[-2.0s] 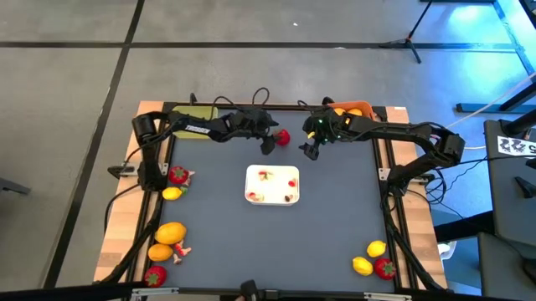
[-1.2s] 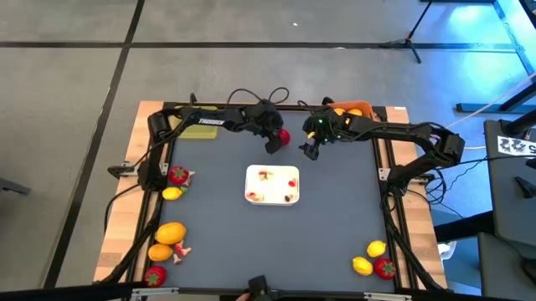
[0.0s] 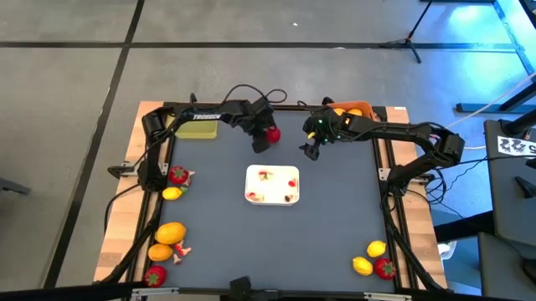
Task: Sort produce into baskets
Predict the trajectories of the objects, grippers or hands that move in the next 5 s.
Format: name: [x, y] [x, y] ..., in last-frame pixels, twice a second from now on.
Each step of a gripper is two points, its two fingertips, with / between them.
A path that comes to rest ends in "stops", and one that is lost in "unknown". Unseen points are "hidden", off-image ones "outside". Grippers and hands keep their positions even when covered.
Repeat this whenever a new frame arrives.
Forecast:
red tomato: [272, 134] [271, 134] [272, 132] [273, 130] [270, 127] [264, 122] [239, 110] [220, 113] [207, 117] [202, 125] [202, 127]
robot's left gripper: [264, 134]/[266, 139] [263, 133]/[265, 142] [271, 122]/[273, 137] [271, 125]/[274, 138] [272, 125]/[276, 136] [262, 117]/[266, 128] [233, 108]/[239, 119] [205, 110]/[215, 120] [205, 108]/[216, 120] [201, 112]/[212, 125] [195, 130]/[208, 143]

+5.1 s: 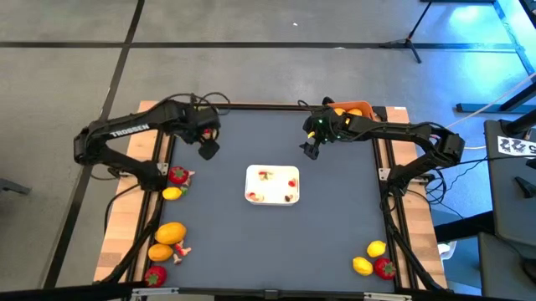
robot's left gripper: [195, 134]/[208, 147] [192, 157]/[205, 169] [179, 168]/[194, 179] [175, 167]/[189, 179] [173, 170]/[184, 181] [176, 173]/[182, 179] [177, 173]/[180, 176] [178, 174]/[179, 175] [183, 170]/[183, 170] [181, 167]/[185, 173] [174, 162]/[185, 175]

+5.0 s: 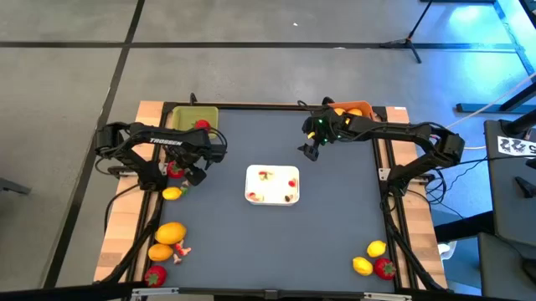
red tomato: [175, 170] [175, 170] [175, 170] [178, 163] [187, 141] [186, 128] hidden hidden hidden [187, 128] [187, 128]
robot's left gripper: [174, 162]/[185, 175] [172, 164]/[182, 175] [173, 166]/[180, 175] [177, 159]/[183, 168] [185, 137]/[193, 146] [183, 117]/[194, 123] [182, 121]/[196, 130] [200, 139]/[211, 151] [206, 155]/[213, 170] [213, 166]/[219, 182] [198, 192]/[205, 207]

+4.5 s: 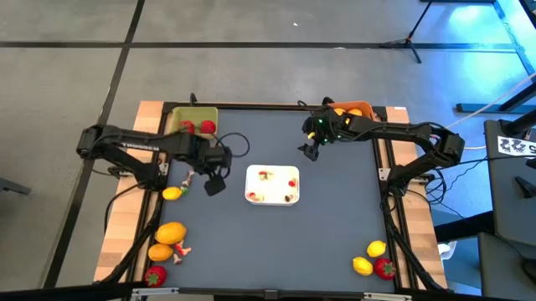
yellow lemon: [172, 193] [172, 193] [172, 193] [172, 193] [171, 196] [169, 194] [175, 189] hidden hidden [258, 138] [270, 139]
robot's left gripper: [213, 166]/[219, 182] [198, 192]/[205, 207] [177, 188]/[186, 202] [176, 186]/[185, 200] [172, 190]/[178, 205] [169, 191]/[171, 199] [173, 187]/[174, 196] [186, 174]/[187, 183] [218, 153]/[221, 161] [256, 134]/[259, 143] [268, 136]/[271, 145]
robot's right gripper: [298, 148]/[305, 133] [299, 149]/[306, 134] [299, 149]/[305, 134] [299, 149]/[305, 134] [299, 149]/[305, 134] [299, 148]/[305, 134] [299, 149]/[306, 134] [299, 148]/[305, 133] [297, 147]/[303, 132] [290, 147]/[294, 131] [275, 153]/[278, 134]

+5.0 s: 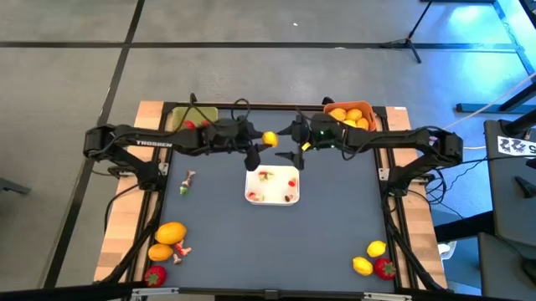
yellow lemon: [270, 139] [272, 143] [276, 145] [288, 140] [314, 128] [337, 117] [349, 113] [350, 115] hidden hidden hidden
robot's right gripper: [275, 153]/[278, 134] [273, 157]/[274, 142] [273, 154]/[274, 144] [284, 144]/[287, 134] [309, 133]/[314, 124] [340, 123]/[348, 117] [349, 122]/[357, 117] [347, 122]/[355, 117] [346, 123]/[358, 115] [338, 143]/[348, 133] [334, 168]/[341, 155]

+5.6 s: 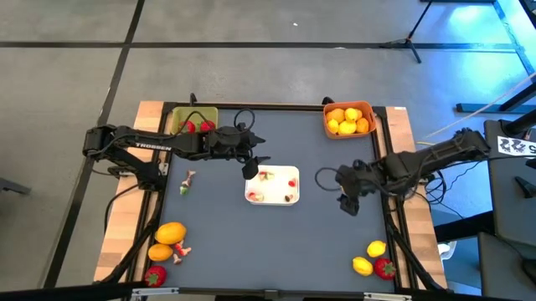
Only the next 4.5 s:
yellow lemon: [362, 266] [362, 266] [362, 266] [360, 265] [359, 264] [356, 258] [351, 230] [352, 182] [349, 147] [347, 125]
robot's right gripper: [337, 200]/[343, 185] [342, 213]/[349, 198] [349, 236]/[355, 220] [359, 269]/[364, 253] [359, 271]/[364, 256] [358, 265]/[360, 256] [350, 239]/[352, 230] [350, 181]/[357, 174] [360, 140]/[369, 135] [360, 119]/[369, 116]

